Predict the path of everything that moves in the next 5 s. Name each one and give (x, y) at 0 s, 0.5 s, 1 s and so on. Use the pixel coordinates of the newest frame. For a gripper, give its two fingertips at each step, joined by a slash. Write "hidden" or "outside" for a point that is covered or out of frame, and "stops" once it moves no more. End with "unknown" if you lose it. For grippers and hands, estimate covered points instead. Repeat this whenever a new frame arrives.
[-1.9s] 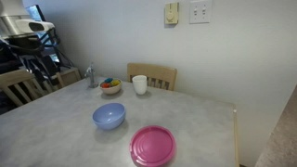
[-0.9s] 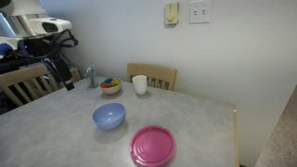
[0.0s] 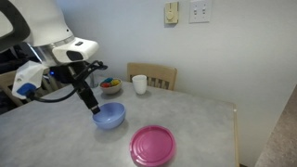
pink plate: (153, 146) (153, 146) (153, 146) (153, 146) (153, 146) (153, 146) (159, 142) (164, 139) (164, 126) (149, 106) (127, 92)
gripper: (97, 111)/(88, 99) (114, 110)/(105, 97) (136, 110)/(127, 97) (148, 128)/(138, 114) (152, 134)/(144, 121) (154, 132)/(147, 123) (151, 128)/(150, 126) (153, 125)/(152, 124) (151, 116)/(149, 116) (136, 95)/(134, 95) (117, 83)/(116, 82)

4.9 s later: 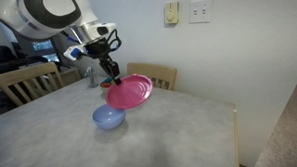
pink plate: (129, 92) (116, 92) (114, 105) (119, 110) (122, 110) (122, 110) (122, 110) (122, 110) (122, 110) (121, 111) (119, 111)
gripper: (119, 83)/(118, 83) (107, 82)/(106, 81) (105, 84)/(104, 84) (101, 87)/(100, 87) (99, 86)/(99, 86) (99, 84)/(98, 84) (107, 91)/(104, 89) (112, 103)/(108, 97) (115, 106)/(112, 100) (116, 106)/(114, 103) (115, 104)/(115, 104)

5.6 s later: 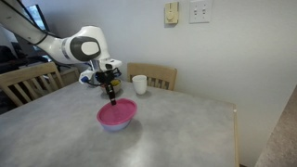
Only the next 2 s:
pink plate: (117, 112) (112, 114) stops
gripper: (114, 104)/(114, 103) (110, 104)/(110, 103) (109, 105)/(109, 103) (110, 101)/(108, 96) (99, 85)/(97, 80)

